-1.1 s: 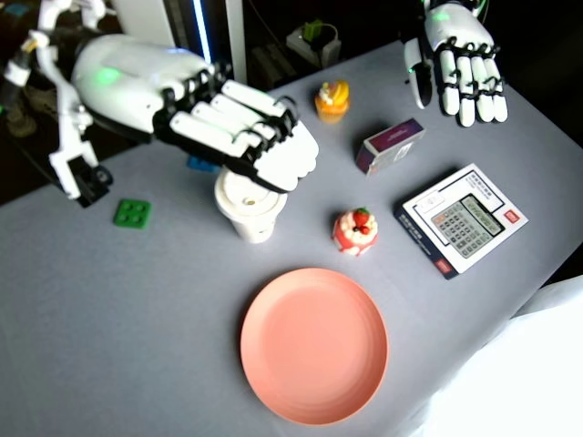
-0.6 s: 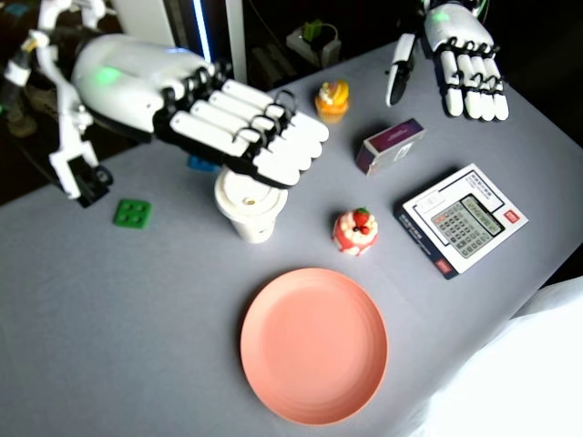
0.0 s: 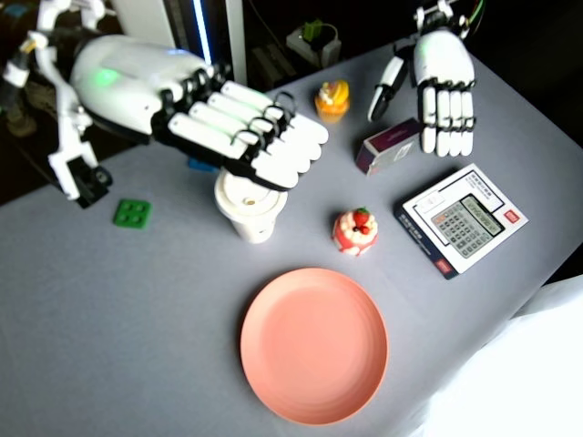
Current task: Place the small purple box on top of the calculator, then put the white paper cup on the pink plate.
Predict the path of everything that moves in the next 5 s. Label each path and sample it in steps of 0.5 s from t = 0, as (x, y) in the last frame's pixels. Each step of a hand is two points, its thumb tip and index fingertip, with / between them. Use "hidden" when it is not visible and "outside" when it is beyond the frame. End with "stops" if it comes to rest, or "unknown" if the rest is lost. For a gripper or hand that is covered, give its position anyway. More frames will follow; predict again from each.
small purple box: (390, 147) (388, 145) (391, 141) (432, 143) (464, 172) (466, 194) stops
left robot hand: (250, 144)/(325, 136) (249, 147)/(325, 139) (248, 148)/(324, 141) (249, 149)/(325, 142) (249, 151)/(324, 145) (247, 156)/(322, 152) (240, 161)/(312, 156) (239, 168)/(305, 167) (249, 176)/(310, 193) (256, 183)/(311, 211) (261, 183)/(310, 213)
right robot hand: (372, 120)/(428, 151) (376, 130)/(405, 168) (385, 127)/(400, 161) (420, 129)/(441, 160) (445, 165)/(474, 190) (441, 187)/(494, 220) (435, 164)/(509, 194) (437, 137)/(515, 153) (441, 133)/(518, 142) stops

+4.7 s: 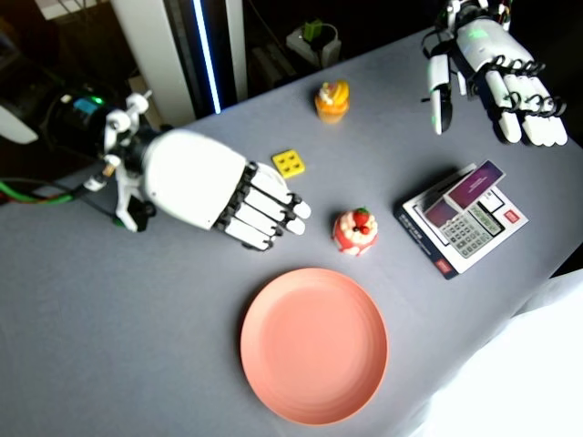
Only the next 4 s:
white paper cup: (254, 202) (262, 201) (294, 242) (325, 300) (322, 322) (318, 325) stops
left robot hand: (256, 184)/(307, 214) (264, 183)/(313, 212) (299, 223)/(349, 266) (328, 273)/(378, 336) (329, 283)/(395, 372) (333, 266)/(406, 359) (340, 239)/(420, 327) (334, 210)/(421, 235) (285, 122)/(379, 92)
right robot hand: (438, 133)/(514, 141) (438, 132)/(514, 140) (438, 132)/(512, 142) (431, 134)/(502, 147) (426, 133)/(500, 144) (422, 132)/(502, 141) (416, 128)/(501, 139) (426, 112)/(513, 114) (433, 85)/(528, 65)

